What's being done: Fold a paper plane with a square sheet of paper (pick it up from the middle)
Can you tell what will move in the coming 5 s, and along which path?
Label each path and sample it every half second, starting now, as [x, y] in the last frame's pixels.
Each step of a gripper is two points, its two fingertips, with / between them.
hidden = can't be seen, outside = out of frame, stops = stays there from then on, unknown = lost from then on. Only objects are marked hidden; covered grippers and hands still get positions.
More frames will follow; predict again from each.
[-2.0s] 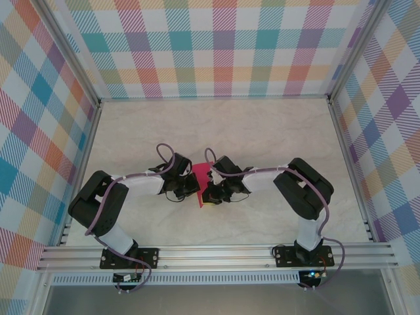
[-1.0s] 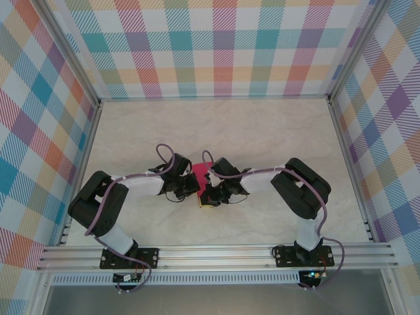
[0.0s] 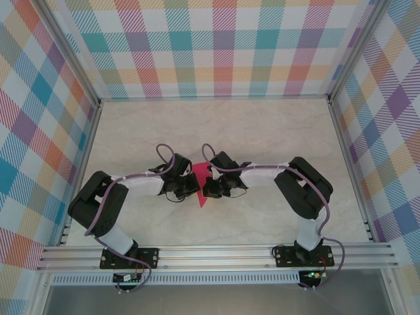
robot's left gripper: [198, 190]/[198, 190] [195, 186]/[197, 185] [200, 199]/[200, 198] [203, 200]/[203, 200] [201, 201]/[201, 201] [200, 201]/[201, 201] [200, 201]/[200, 201] [200, 201]/[200, 201] [200, 201]/[200, 201] [199, 202]/[199, 202] [191, 188]/[198, 185]
robot's right gripper: [204, 195]/[204, 195] [205, 195]/[205, 195] [205, 194]/[205, 194] [205, 193]/[205, 193] [209, 185]/[209, 185] [214, 172]/[214, 172] [204, 190]/[204, 190] [205, 195]/[205, 195] [210, 186]/[210, 186] [227, 167]/[227, 167] [224, 169]/[236, 173]

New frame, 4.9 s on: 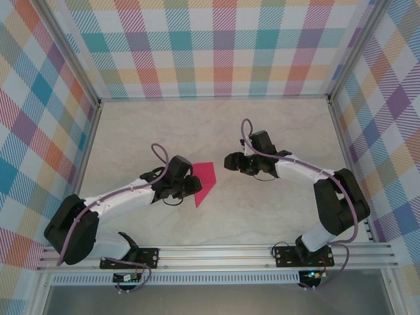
red folded paper: [202, 180] [202, 180] [203, 180] [203, 180] [203, 180] [203, 180] [202, 180] [202, 180] [203, 180] [203, 179] [221, 171]
robot's left gripper: [192, 190]/[199, 187] [192, 188]/[196, 186] [191, 189]/[194, 188] [190, 189]/[194, 188] [190, 189]/[193, 188] [190, 189]/[193, 188] [189, 189]/[191, 188] [189, 189]/[191, 188] [188, 189]/[191, 188] [185, 186]/[191, 184] [184, 184]/[194, 180]
robot's right gripper: [225, 165]/[235, 168] [219, 174]/[231, 180] [209, 178]/[220, 184] [205, 179]/[214, 184] [206, 179]/[217, 184] [206, 180]/[214, 184] [204, 180]/[212, 185] [202, 183]/[209, 188] [204, 184]/[209, 188] [209, 183]/[209, 183] [224, 175]/[224, 175]

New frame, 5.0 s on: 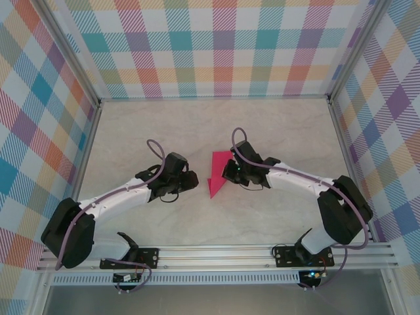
red folded paper: [221, 171] [224, 176] [224, 179] [224, 179] [225, 178] [225, 177] [225, 179] [224, 180] [223, 179] [223, 176] [222, 174]
robot's left gripper: [184, 183]/[194, 180] [188, 182]/[199, 179] [200, 191]/[213, 192] [205, 192]/[219, 197] [209, 192]/[220, 197] [213, 191]/[219, 195] [215, 193]/[217, 194] [216, 195]/[216, 195] [215, 192]/[215, 192] [215, 190]/[215, 190] [214, 187]/[214, 187]
robot's right gripper: [224, 175]/[225, 175] [224, 178]/[224, 178] [222, 184]/[226, 186] [219, 180]/[224, 184] [221, 181]/[226, 185] [220, 178]/[224, 183] [230, 176]/[236, 184] [231, 173]/[237, 178] [226, 179]/[230, 182] [222, 178]/[226, 180] [219, 177]/[224, 180]

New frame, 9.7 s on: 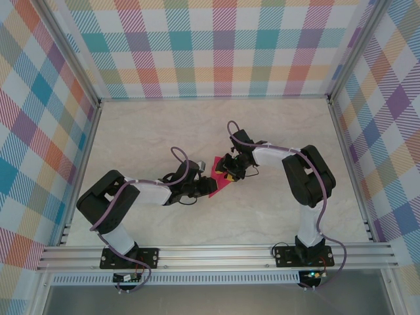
robot's left gripper: [212, 188]/[217, 187] [212, 188]/[217, 187] [208, 176]/[212, 174] [212, 183]/[215, 182] [216, 183]/[218, 182] [215, 183]/[217, 183] [213, 185]/[216, 184] stops
robot's right gripper: [219, 174]/[227, 179] [219, 175]/[227, 180] [220, 176]/[227, 180] [221, 177]/[227, 180] [220, 176]/[228, 180] [220, 176]/[227, 180] [220, 176]/[227, 180] [220, 176]/[228, 180] [220, 176]/[227, 180] [223, 167]/[231, 171] [221, 175]/[221, 175]

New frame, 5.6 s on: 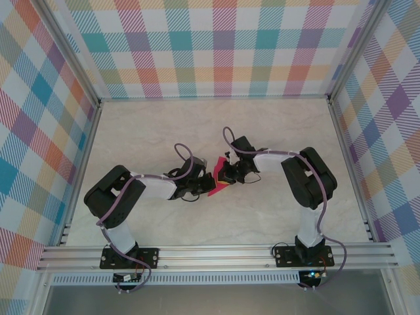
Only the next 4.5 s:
robot's right gripper: [218, 181]/[218, 181] [220, 175]/[220, 175] [222, 172]/[223, 172] [228, 168]/[228, 168] [234, 159]/[234, 159] [238, 153]/[238, 154] [220, 176]/[220, 176] stops

